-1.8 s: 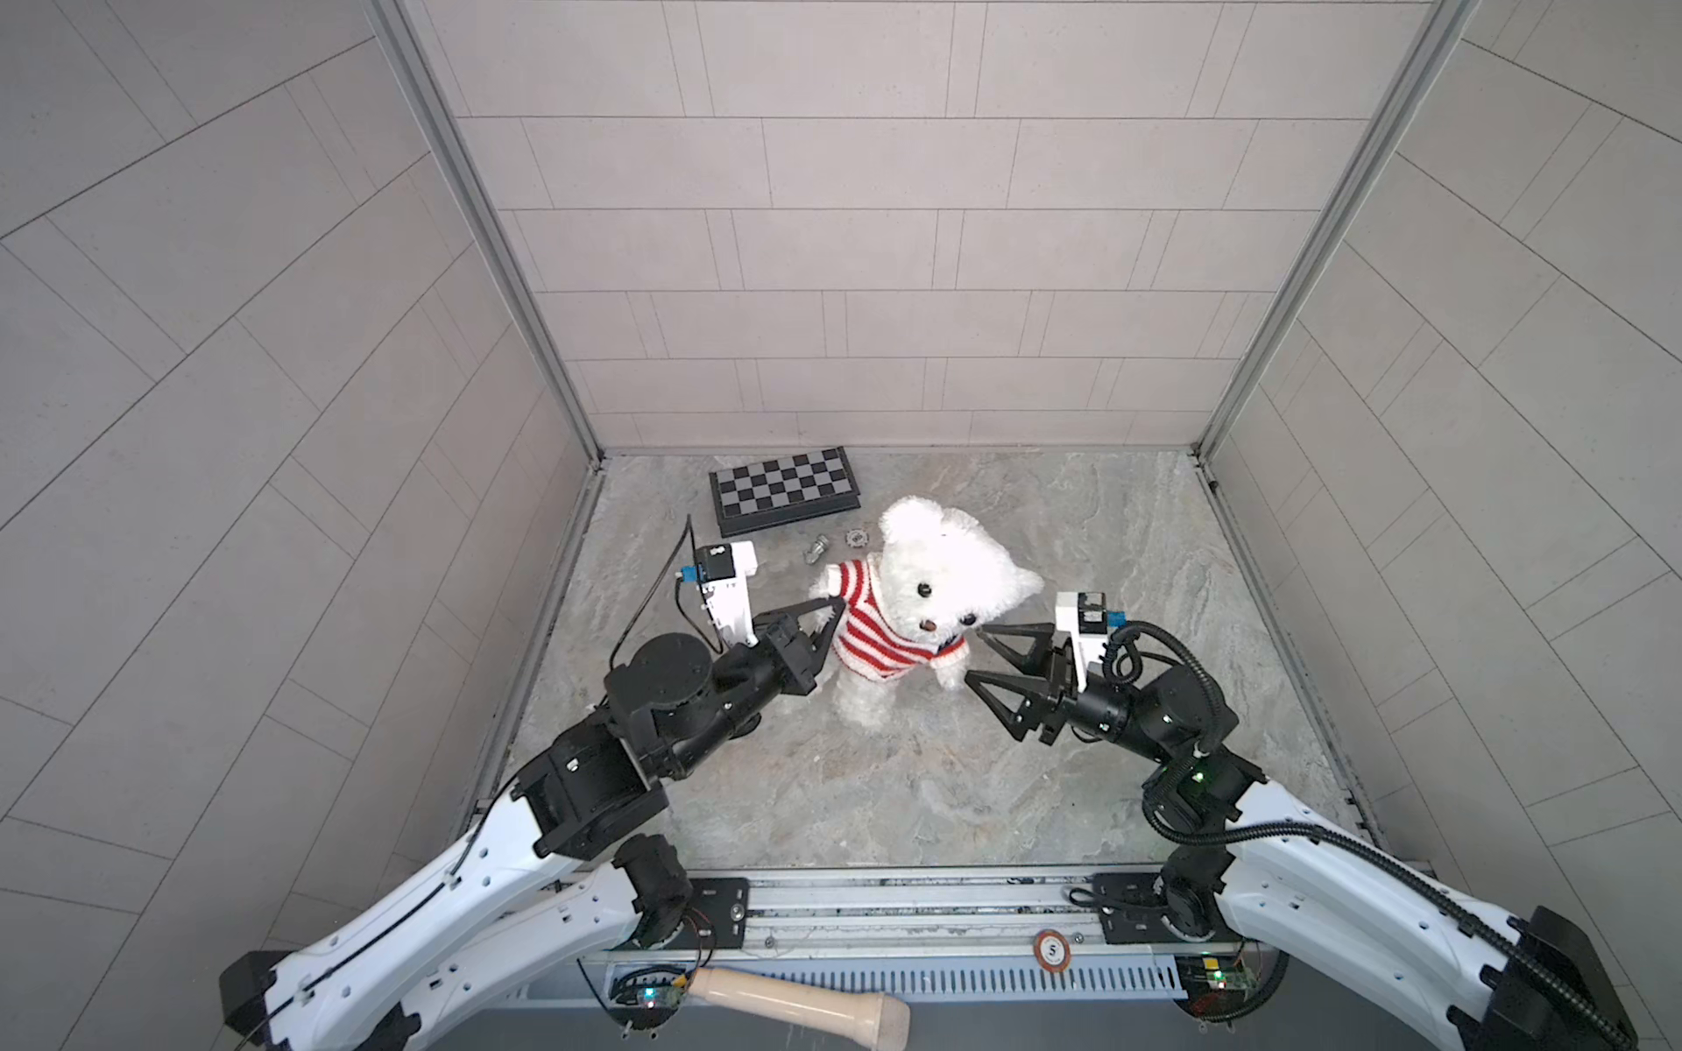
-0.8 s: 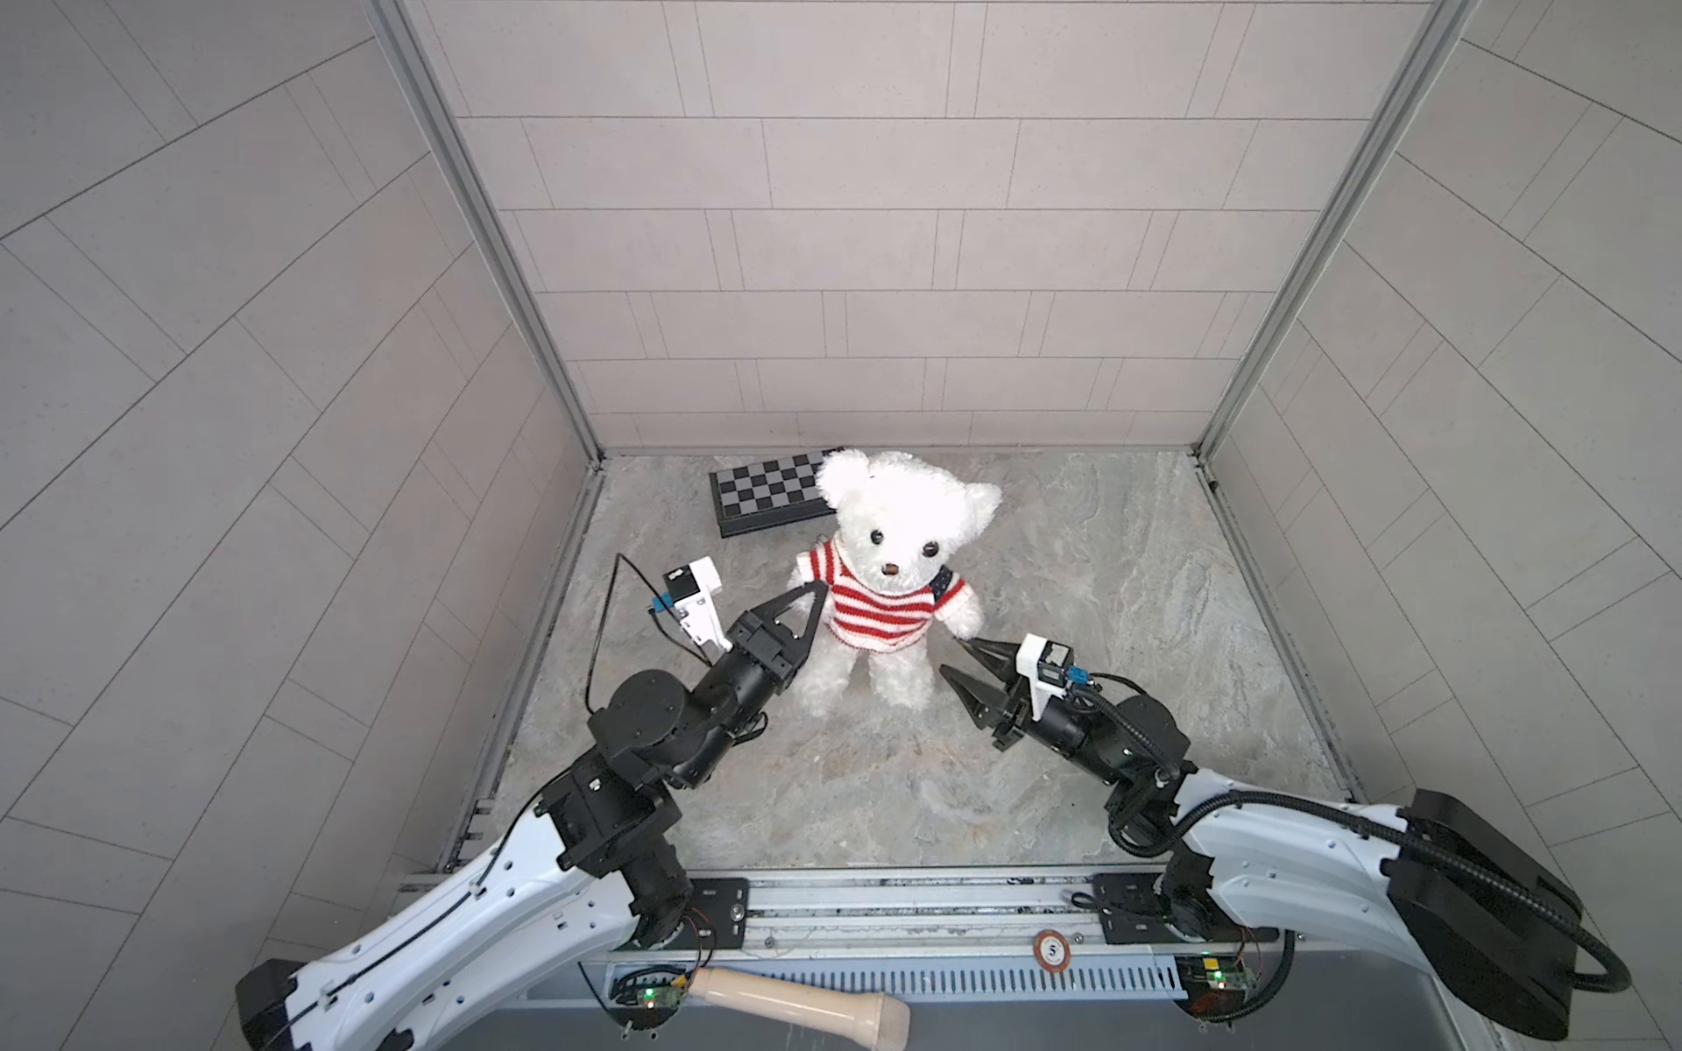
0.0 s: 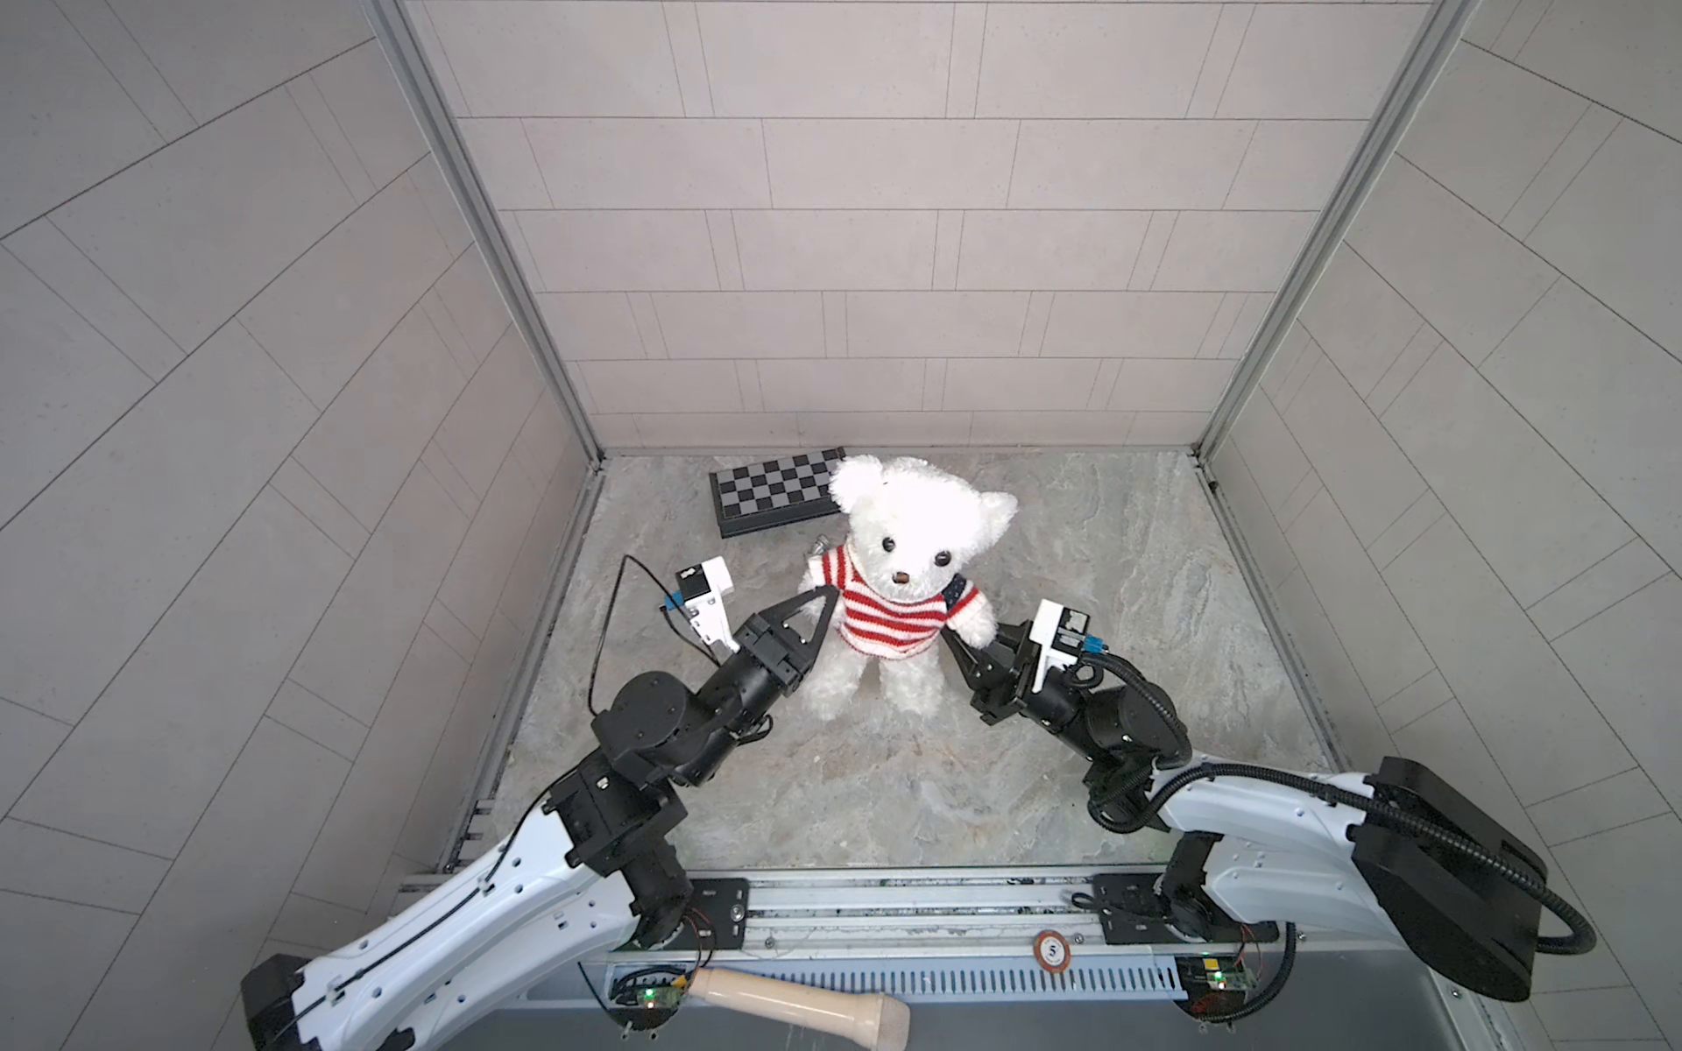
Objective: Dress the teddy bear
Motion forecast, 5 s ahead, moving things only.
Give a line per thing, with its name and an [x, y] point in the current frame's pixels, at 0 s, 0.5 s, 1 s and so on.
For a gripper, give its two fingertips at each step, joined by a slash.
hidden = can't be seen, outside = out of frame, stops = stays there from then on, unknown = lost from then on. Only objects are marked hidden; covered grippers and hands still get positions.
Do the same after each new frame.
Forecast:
white teddy bear: [901, 570] [910, 573] [902, 583] [904, 603] [927, 641] [920, 657] [920, 657] [920, 665] [917, 660] stops
red and white striped sweater: [891, 607] [890, 609] [868, 613] [861, 625] [886, 652] [875, 663] [875, 664] [872, 670] [874, 666] stops
left gripper: [831, 586]/[836, 594] [837, 585]/[842, 593] [827, 594]/[832, 601] [831, 607]/[835, 615] [859, 629]/[861, 637] [854, 642]/[854, 650] [854, 643]/[854, 651] [855, 650]/[855, 658] [857, 672]/[858, 680] [857, 710]/[859, 717] [861, 703]/[863, 711]
right gripper: [943, 628]/[954, 625] [939, 638]/[950, 636] [963, 655]/[981, 628] [983, 671]/[1016, 621] [968, 693]/[1015, 646] [963, 710]/[1008, 649] [976, 706]/[1013, 641] [969, 697]/[996, 649] [969, 681]/[986, 672] [977, 668]/[991, 660] [979, 667]/[992, 660]

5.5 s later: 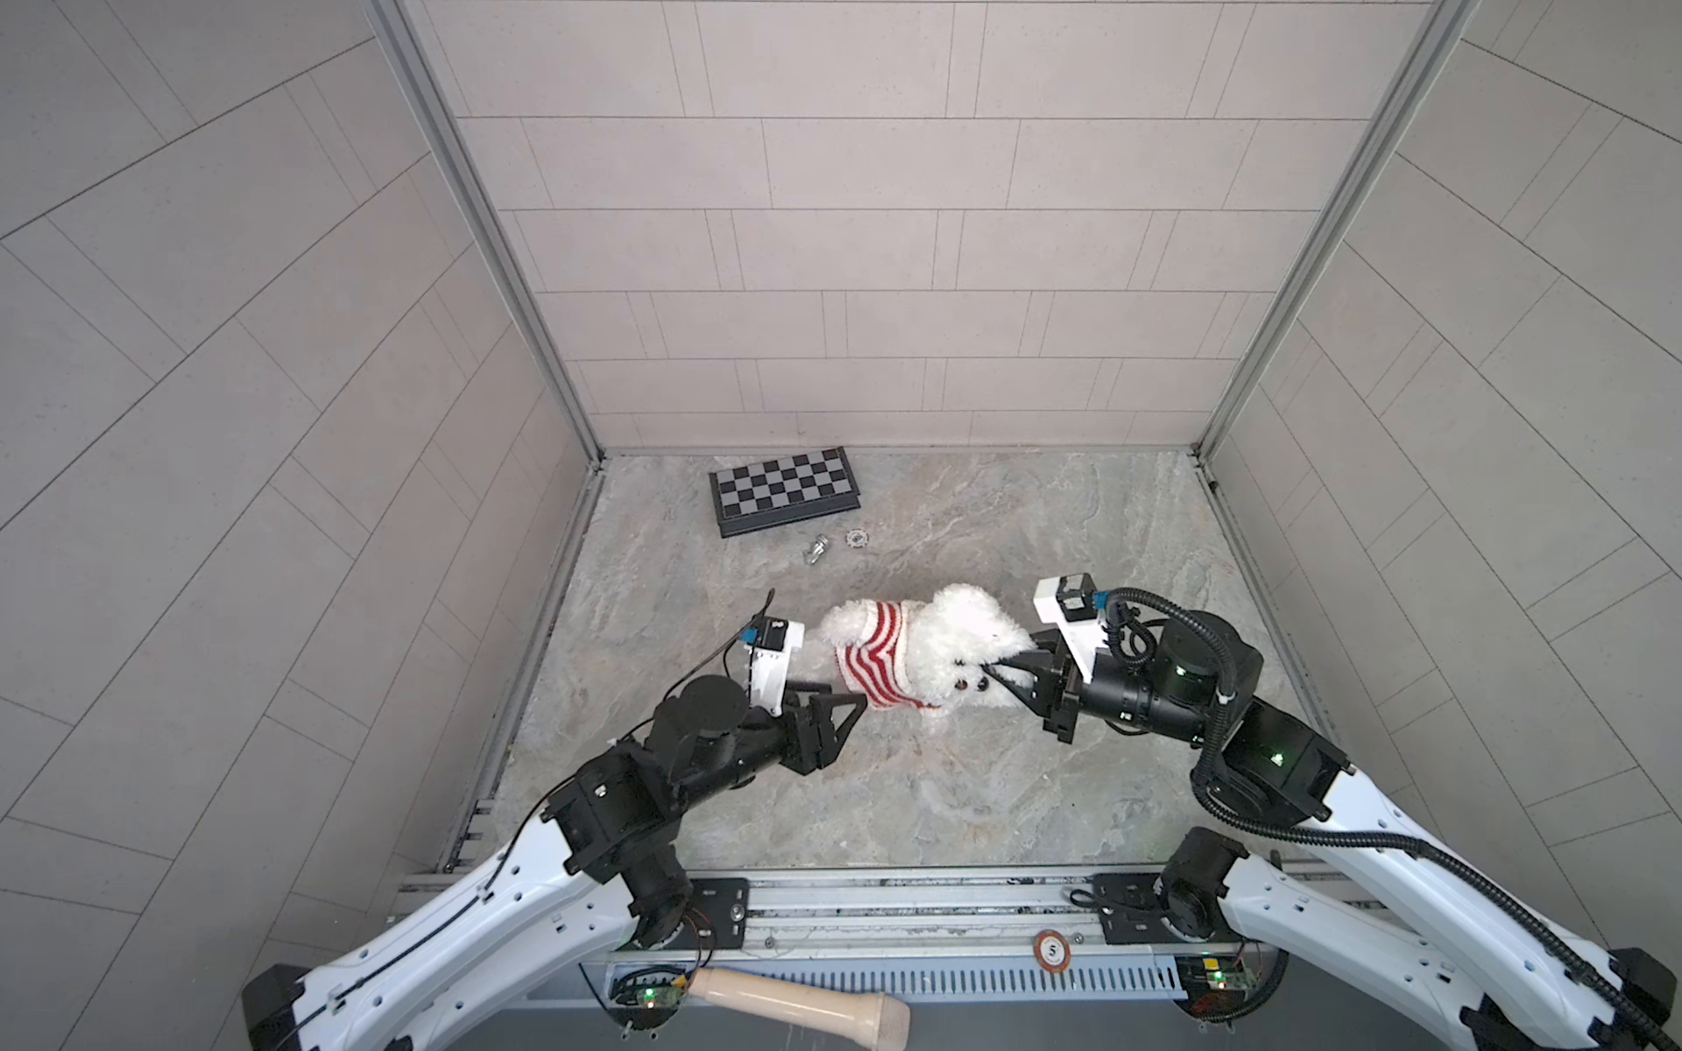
white teddy bear: [915, 652] [905, 680] [901, 692] [907, 690] [907, 694] [907, 698] [885, 708] stops
red and white striped sweater: [883, 657] [876, 689] [873, 703] [877, 701] [892, 700] [907, 699] [881, 703] stops
left gripper: [865, 694]/[867, 702] [811, 664]/[849, 684] [857, 672]/[866, 683] [854, 664]/[857, 675] [864, 662]/[869, 674] [874, 660]/[881, 673] [838, 673]/[843, 687] [841, 667]/[844, 688] [864, 672]/[864, 699] [861, 697]/[863, 720] [862, 703]/[865, 723]
right gripper: [980, 667]/[993, 660] [966, 685]/[980, 679] [962, 695]/[982, 676] [961, 683]/[998, 635] [989, 651]/[1033, 611] [1016, 619]/[1068, 586] [994, 657]/[1041, 630] [948, 685]/[984, 658] [910, 688]/[933, 666] [906, 708]/[922, 690] [896, 707]/[908, 692]

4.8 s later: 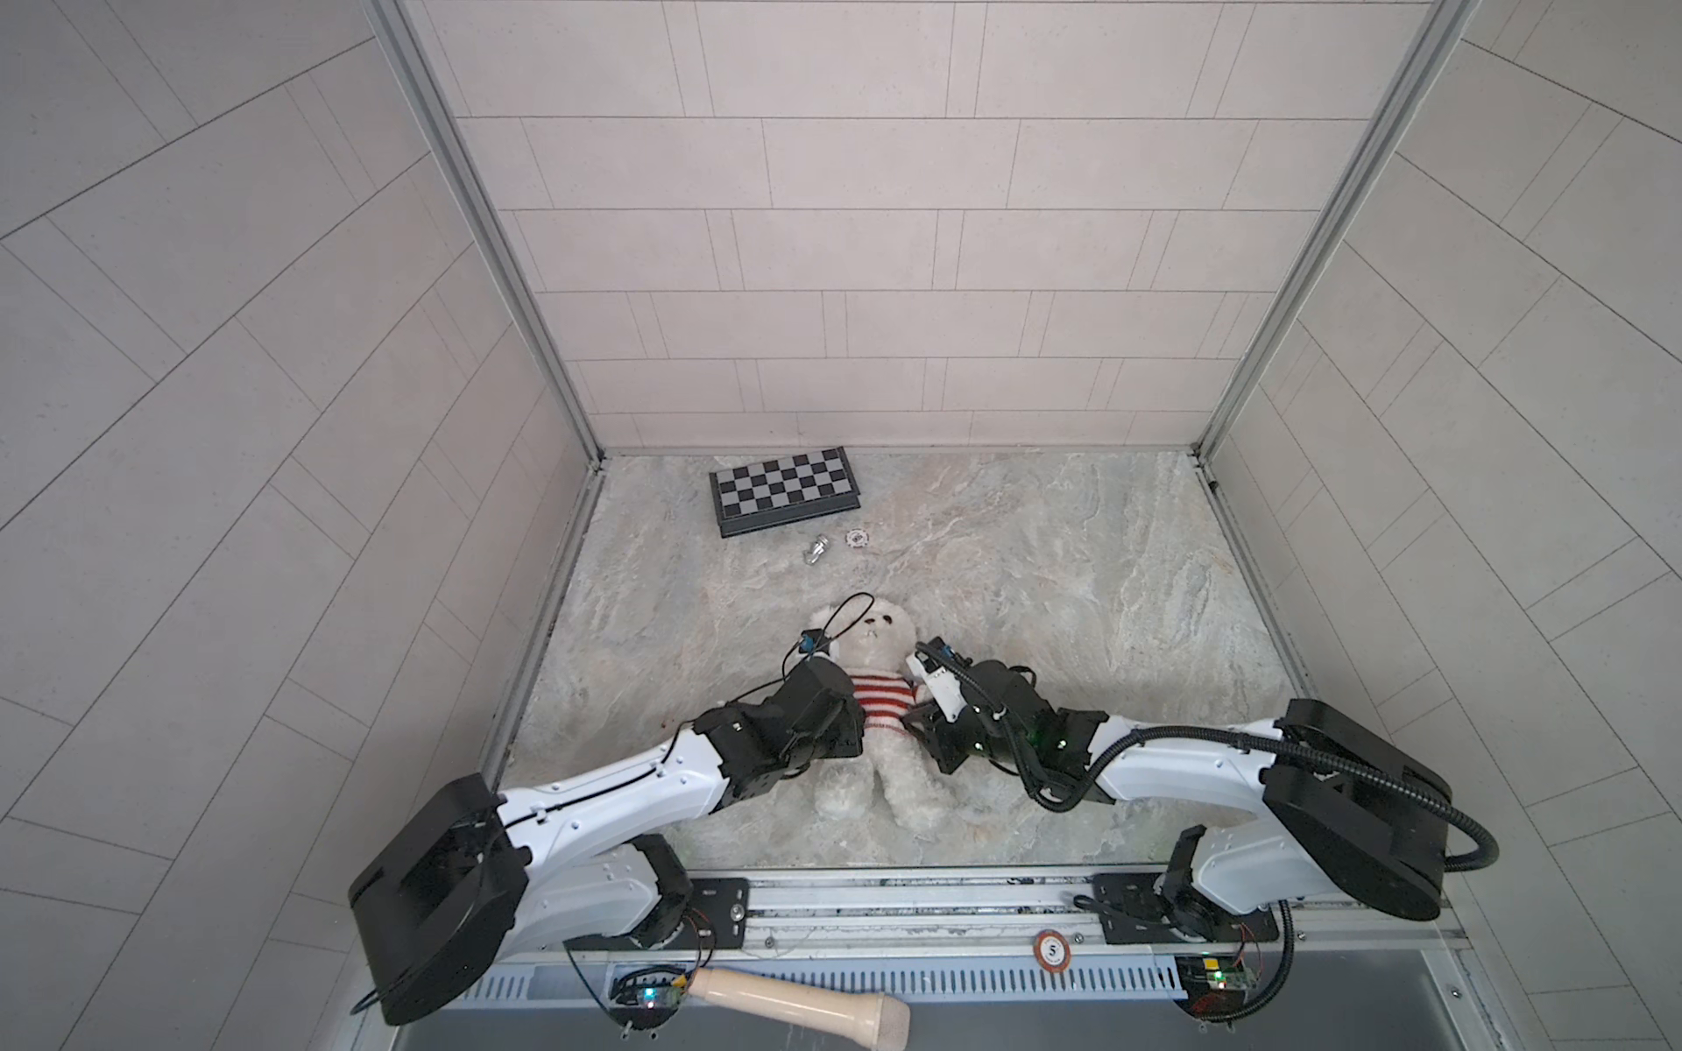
left gripper: [859, 712]/[862, 733] [867, 688]/[870, 707] [867, 686]/[870, 709] [861, 702]/[860, 725] [837, 672]/[848, 688] [700, 640]/[769, 635] [638, 647]/[720, 636] [633, 659]/[717, 645] [622, 652]/[704, 635] [628, 631]/[704, 615] [631, 607]/[704, 589]
right gripper: [904, 720]/[915, 704] [883, 688]/[899, 673] [893, 688]/[907, 675] [897, 708]/[911, 692] [928, 676]/[955, 658] [1049, 617]/[1120, 604] [1114, 619]/[1186, 615] [1125, 628]/[1203, 631] [1122, 637]/[1208, 647] [1109, 617]/[1193, 625] [1096, 604]/[1172, 610]

